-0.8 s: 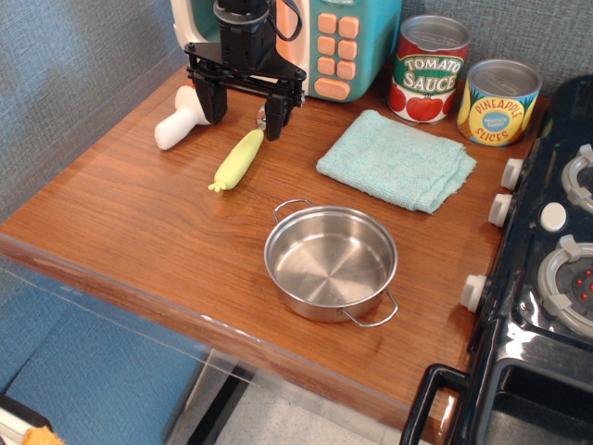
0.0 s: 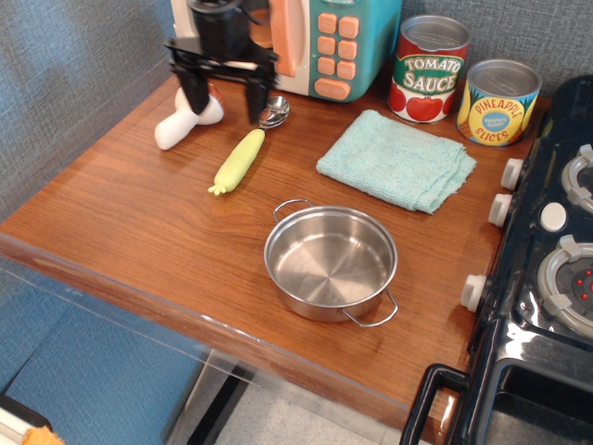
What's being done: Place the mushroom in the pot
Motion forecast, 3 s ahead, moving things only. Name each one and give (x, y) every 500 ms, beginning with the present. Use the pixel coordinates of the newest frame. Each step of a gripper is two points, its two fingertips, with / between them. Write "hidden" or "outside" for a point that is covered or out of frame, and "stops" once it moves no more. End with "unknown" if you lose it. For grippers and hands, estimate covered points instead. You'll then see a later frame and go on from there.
white and brown toy mushroom: (192, 114) (192, 114) (203, 108) (198, 98) (219, 117) (279, 179) (338, 242)
black robot gripper: (197, 113)/(254, 123) (158, 91)/(210, 99) (173, 100)/(222, 106) (178, 84)/(215, 91) (206, 99)/(237, 108) (266, 161)/(301, 175) (326, 222)/(365, 241)

